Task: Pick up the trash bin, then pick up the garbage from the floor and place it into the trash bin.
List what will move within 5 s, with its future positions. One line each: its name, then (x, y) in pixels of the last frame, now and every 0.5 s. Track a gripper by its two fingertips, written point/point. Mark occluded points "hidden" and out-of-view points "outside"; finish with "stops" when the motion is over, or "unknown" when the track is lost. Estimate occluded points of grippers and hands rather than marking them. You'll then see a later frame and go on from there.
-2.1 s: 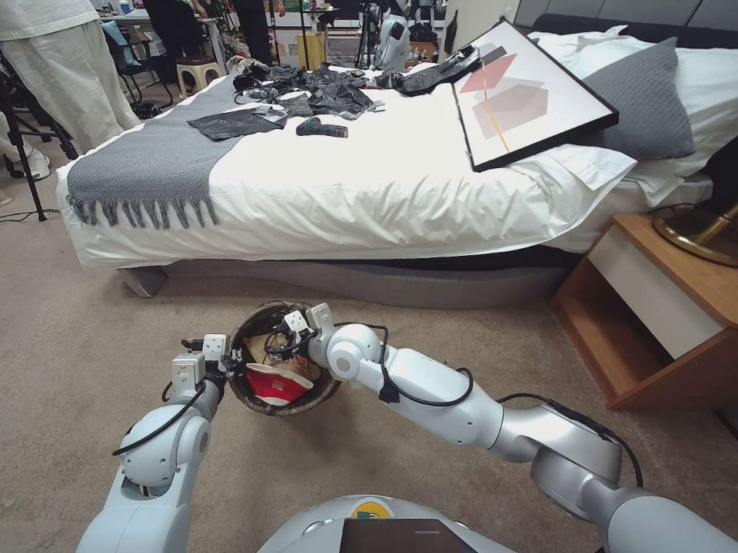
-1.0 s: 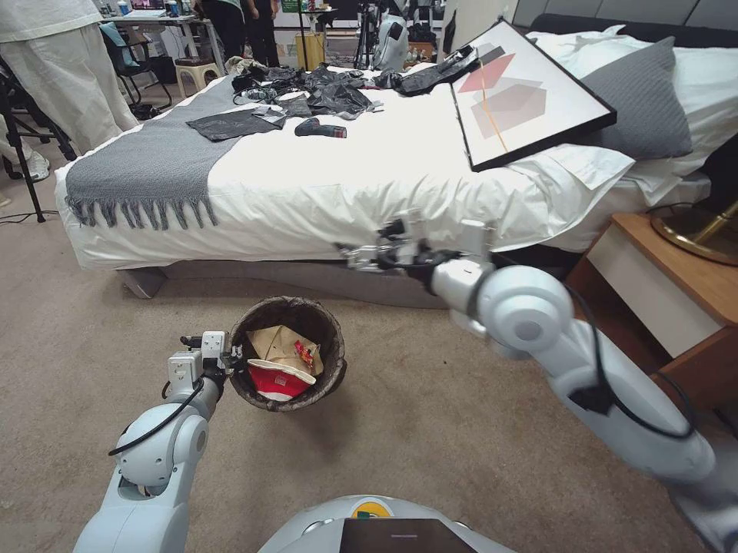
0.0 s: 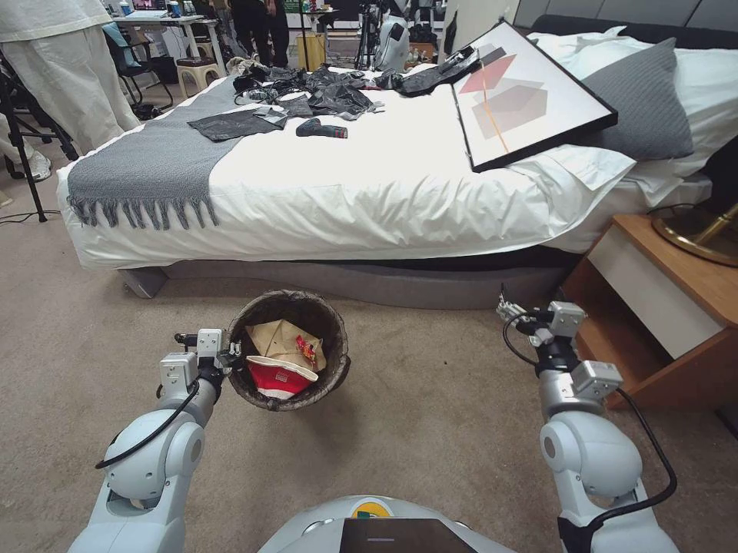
yellow snack wrapper: hidden hidden hidden hidden (337, 353) (356, 351) (379, 350) (386, 350) stops
robot's right gripper: (561, 291)/(506, 285) (570, 292)/(512, 287) (566, 290)/(507, 289) (546, 289)/(490, 289) (523, 287)/(471, 292) (515, 289)/(464, 295) (513, 292)/(463, 297) (506, 295)/(458, 300) (462, 267)/(422, 277) (419, 275)/(386, 283) (389, 305)/(359, 312)

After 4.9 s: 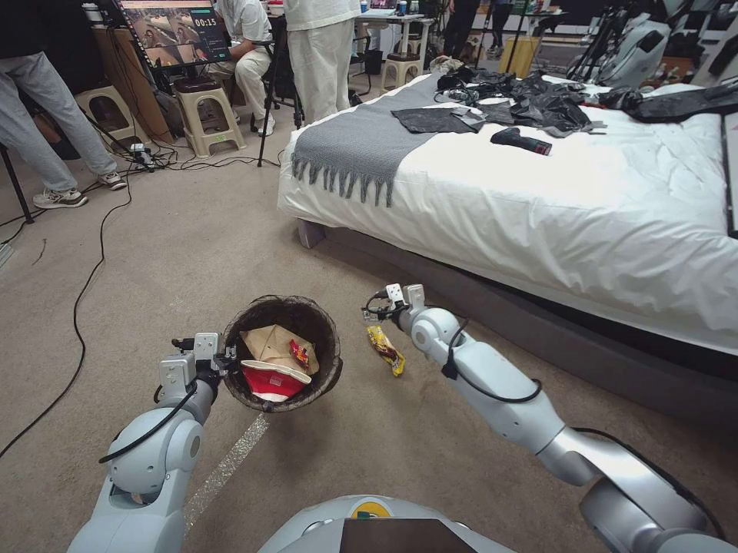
robot's right gripper: (392, 300)/(361, 307) (391, 324)/(361, 331) (411, 344)/(382, 350) (404, 342)/(376, 349) (403, 347)/(376, 354) (392, 344)/(381, 348) (387, 341)/(387, 341) (393, 325)/(393, 325) (391, 335)/(389, 335) (404, 335)/(385, 338) (412, 343)/(382, 349)

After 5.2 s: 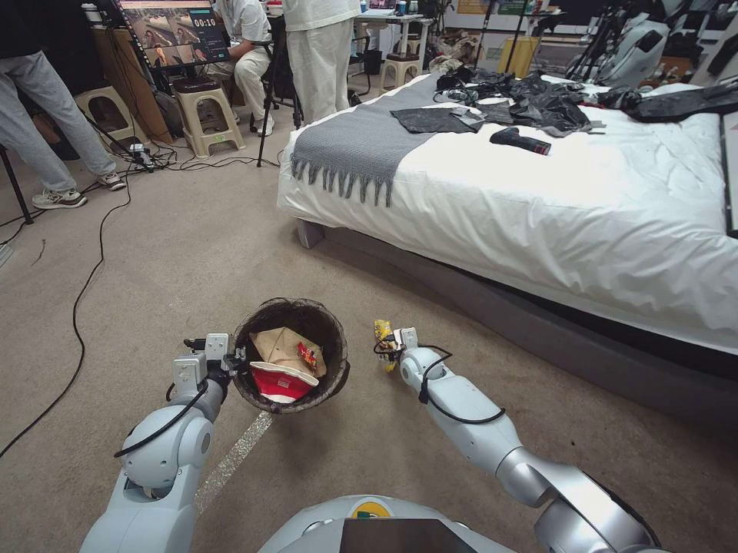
yellow snack wrapper: (385, 346) (386, 344) (391, 341) (387, 341) (389, 327) (402, 303) (385, 272) (349, 249) (305, 263) (286, 298) (287, 314)
robot's right gripper: (409, 346)/(380, 352) (411, 350)/(385, 355) (404, 351)/(394, 353) (400, 350)/(400, 350) (400, 341)/(399, 341) (417, 317)/(417, 317) (404, 291)/(404, 291) (373, 260)/(372, 260) (323, 279)/(323, 279) (308, 321)/(308, 321) (282, 336)/(282, 336)

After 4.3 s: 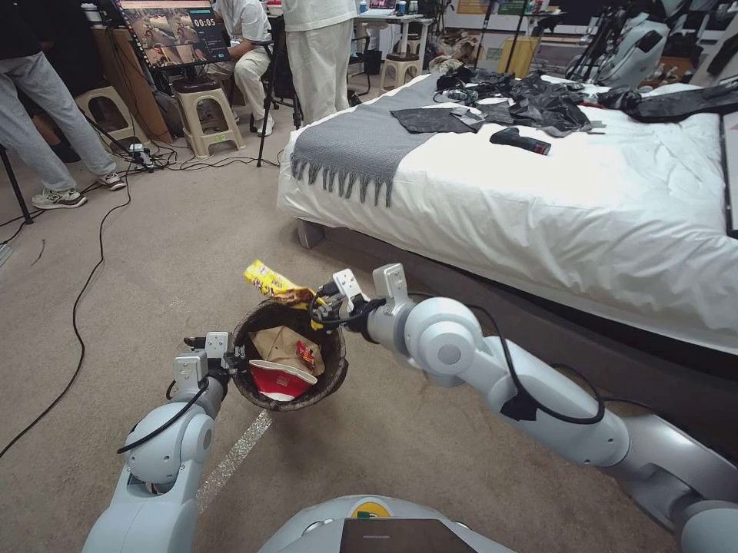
yellow snack wrapper: (286, 291) (286, 308) (287, 324) (287, 340) (288, 340) (288, 339) (287, 336) (285, 335) stops
robot's right gripper: (309, 307)/(309, 307) (293, 334)/(293, 334) (284, 338)/(284, 338) (300, 333)/(281, 341) (309, 323)/(270, 339) (355, 266)/(315, 277) (450, 245)/(407, 247) (539, 287)/(491, 280) (568, 300)/(515, 292) (561, 295)/(509, 289) (556, 298)/(505, 291)

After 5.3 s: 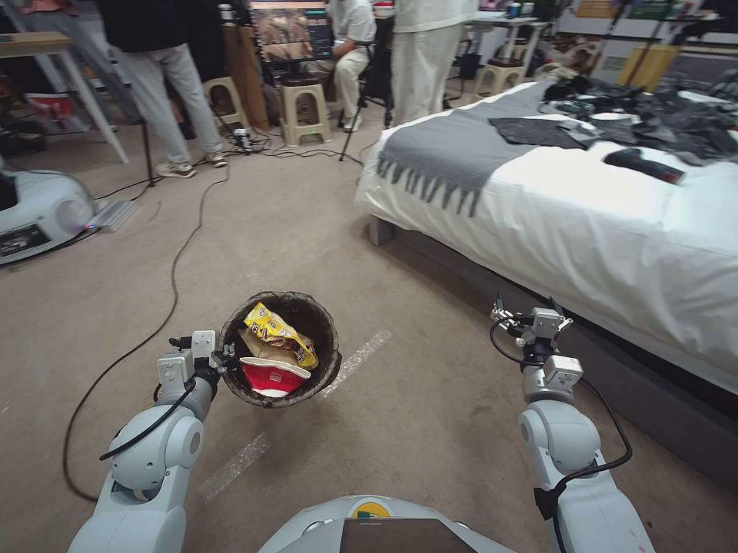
trash bin with black liner: (280, 349) (281, 349) (282, 350) (288, 352) (303, 350) (319, 339) (335, 328) (340, 329) (343, 332) (349, 329) (353, 327)
yellow snack wrapper: (280, 335) (281, 335) (281, 336) (288, 338) (304, 336) (319, 326) (335, 316) (340, 316) (342, 317) (348, 310) (351, 306)
robot's left gripper: (232, 333)/(233, 333) (232, 333)/(233, 333) (234, 334)/(235, 334) (237, 335)/(238, 335) (269, 330)/(271, 330) (284, 321)/(286, 321) (299, 306)/(300, 306) (315, 314)/(316, 314) (313, 324)/(314, 324) (296, 311)/(316, 311) (263, 258)/(306, 263)
robot's right gripper: (551, 298)/(501, 292) (547, 299)/(497, 293) (545, 300)/(495, 295) (541, 302)/(492, 296) (533, 304)/(486, 299) (517, 301)/(471, 299) stops

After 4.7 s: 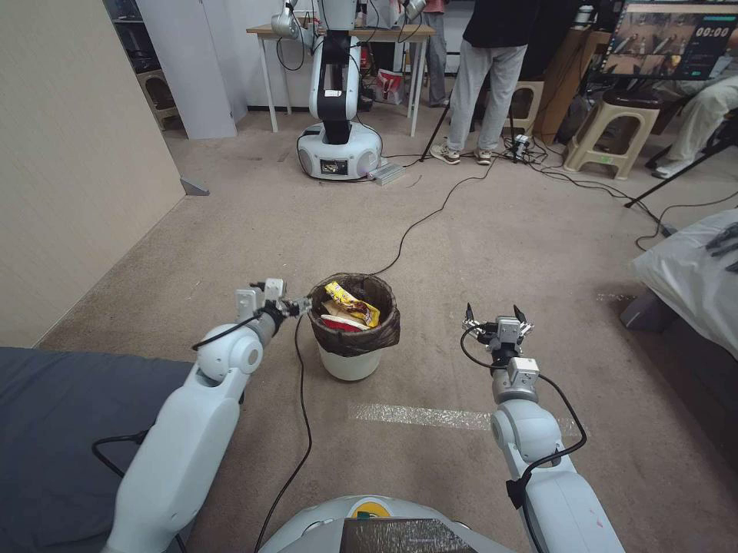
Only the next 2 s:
robot's left gripper: (285, 284)/(314, 286) (228, 256)/(279, 261) (187, 314)/(240, 309) (172, 336)/(226, 327) (175, 331)/(229, 322)
robot's right gripper: (514, 306)/(469, 303) (520, 303)/(474, 299) (557, 306)/(503, 300) (576, 327)/(520, 318) (572, 322)/(516, 313)

